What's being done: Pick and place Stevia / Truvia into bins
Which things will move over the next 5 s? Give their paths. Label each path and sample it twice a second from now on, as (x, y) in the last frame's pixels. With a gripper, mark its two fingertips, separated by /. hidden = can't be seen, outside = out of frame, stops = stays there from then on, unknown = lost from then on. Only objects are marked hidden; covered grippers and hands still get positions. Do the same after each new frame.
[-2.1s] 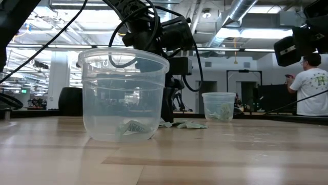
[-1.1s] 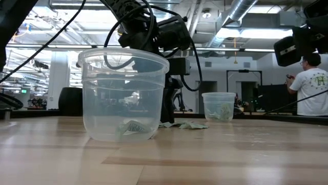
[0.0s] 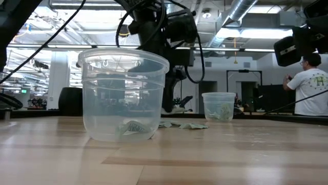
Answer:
light green sweetener packet: (172, 109) (162, 78) (137, 38) (131, 14) (123, 57) (114, 100) (109, 126) stops
light green sweetener packet: (173, 123) (173, 123) (173, 123) (173, 123) (173, 123) (173, 123) (173, 123) (173, 123) (173, 123) (174, 91) (175, 51)
robot's left gripper: (171, 113)/(171, 113) (153, 91)/(153, 91) (136, 41)/(136, 41) (129, 19)/(127, 18) (143, 23)/(134, 21) (179, 47)/(174, 47) (186, 82)/(182, 82) (187, 100)/(183, 101) (180, 127)/(174, 128) (178, 127)/(176, 128) (198, 90)/(198, 90)

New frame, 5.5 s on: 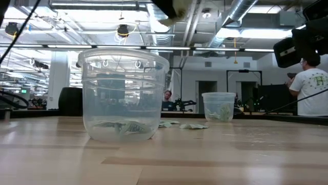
light green sweetener packet: (175, 11) (142, 22) (127, 87) (121, 123) stops
robot's left gripper: (175, 18)/(175, 18) (132, 26)/(132, 26) (124, 50)/(121, 50) (136, 47)/(130, 45) (181, 54)/(179, 54) (193, 83)/(191, 83) (192, 94)/(186, 95) (198, 91)/(187, 92) (201, 108)/(191, 110) (201, 124)/(190, 126) (199, 124)/(192, 126)

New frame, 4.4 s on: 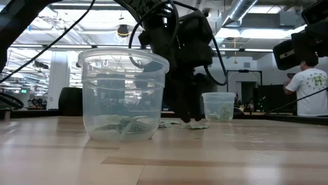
light green sweetener packet: (193, 126) (194, 126) (195, 126) (193, 126) (194, 126) (193, 126) (192, 121) (180, 100) (146, 64) (133, 36) (131, 35)
robot's left gripper: (201, 122)/(190, 124) (200, 124)/(192, 125) (194, 125)/(192, 125) (193, 128)/(193, 128) (196, 128)/(192, 129) (194, 129)/(192, 129) (192, 128)/(192, 128) (184, 100)/(184, 100) (146, 77)/(146, 77) (127, 35)/(127, 35) (128, 34)/(127, 34)

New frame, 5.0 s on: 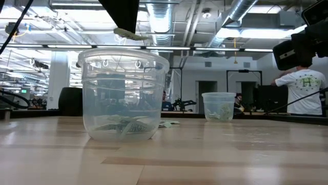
light green sweetener packet: (131, 35) (126, 107) stops
light green sweetener packet: (168, 122) (168, 122) (168, 122) (168, 122) (168, 122) (168, 122) (168, 122) (168, 122) (171, 111) (177, 83) (167, 62)
robot's left gripper: (128, 34)/(127, 34) (159, 21)/(153, 20) (187, 28)/(187, 28) (182, 78)/(183, 78) (170, 98)/(170, 99) (163, 114)/(162, 115) (170, 116)/(168, 117) (163, 132)/(163, 136) (173, 124)/(173, 125) (183, 92)/(183, 92) (160, 67)/(160, 67)

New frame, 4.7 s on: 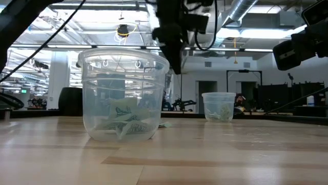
light green sweetener packet: (180, 72) (158, 55) (137, 39) (119, 35) (114, 83) (111, 112) stops
robot's left gripper: (179, 75)/(179, 75) (149, 56)/(149, 56) (128, 23)/(127, 23) (116, 35)/(113, 35) (135, 40)/(128, 41) (154, 43)/(150, 48) (178, 60)/(178, 61) (172, 55)/(165, 48) (158, 93)/(149, 90) (155, 113)/(145, 113) (165, 113)/(154, 114)

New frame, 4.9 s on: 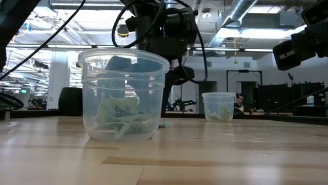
light green sweetener packet: (161, 124) (158, 124) (155, 124) (156, 124) (156, 120) (159, 90) (168, 40) hidden (134, 3) (126, 9) (125, 30)
robot's left gripper: (163, 114)/(152, 114) (161, 114)/(150, 114) (150, 130)/(138, 131) (148, 131)/(143, 131) (149, 127)/(149, 127) (165, 93)/(165, 93) (169, 31)/(169, 31) outside (126, 4)/(126, 4) (113, 8)/(113, 8) (110, 6)/(108, 5)

